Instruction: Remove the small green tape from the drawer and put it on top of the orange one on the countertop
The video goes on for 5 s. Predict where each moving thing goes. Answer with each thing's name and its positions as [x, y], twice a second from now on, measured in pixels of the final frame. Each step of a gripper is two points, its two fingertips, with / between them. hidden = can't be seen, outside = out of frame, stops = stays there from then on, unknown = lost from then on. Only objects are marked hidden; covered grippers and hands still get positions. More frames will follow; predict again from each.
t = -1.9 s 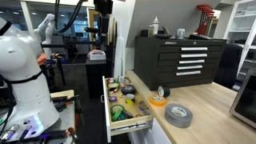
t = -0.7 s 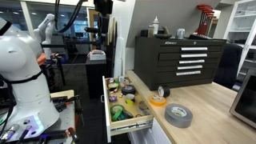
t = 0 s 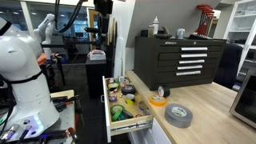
gripper: [103, 41]/[101, 36] [104, 42]/[101, 37] [111, 56]/[107, 51] [111, 56]/[107, 51] [111, 59]/[107, 55] [115, 71]/[110, 67] [119, 78]/[114, 74] [120, 79]/[114, 74] [120, 83]/[114, 78] [123, 89]/[116, 85] [126, 99]/[119, 94]

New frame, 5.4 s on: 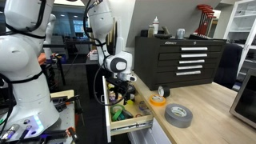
small green tape roll: [117, 115] [117, 115] [117, 115] [117, 115] [117, 115] [117, 114] [116, 113] [116, 112] [117, 109] [123, 103] [129, 98]
gripper: [125, 104]/[117, 99] [124, 107]/[116, 102] [123, 110]/[114, 105] [123, 111]/[114, 105] [120, 114]/[111, 108] [120, 115]/[113, 111] [119, 115]/[116, 113] [119, 114]/[116, 112] [119, 109]/[116, 108] [122, 101]/[119, 99] [129, 95]/[126, 94]

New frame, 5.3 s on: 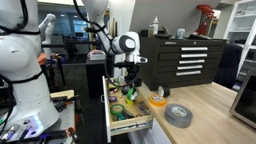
small green tape roll: [132, 94] [146, 89] [158, 93] [165, 93] [171, 95] [171, 96] [171, 96] [168, 97] [165, 99] [161, 100] [161, 100]
gripper: [135, 92]/[132, 92] [149, 86]/[145, 86] [159, 91]/[156, 91] [167, 93]/[164, 93] [174, 92]/[170, 92] [174, 94]/[170, 94] [174, 94]/[170, 94] [169, 94]/[165, 95] [164, 100]/[157, 100] [165, 98]/[154, 98] [160, 96]/[149, 95]

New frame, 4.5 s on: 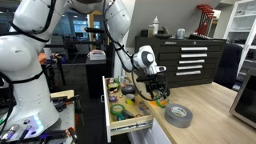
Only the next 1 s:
gripper: [165, 98]/[154, 98] [159, 96]/[149, 94] [149, 91]/[139, 87]

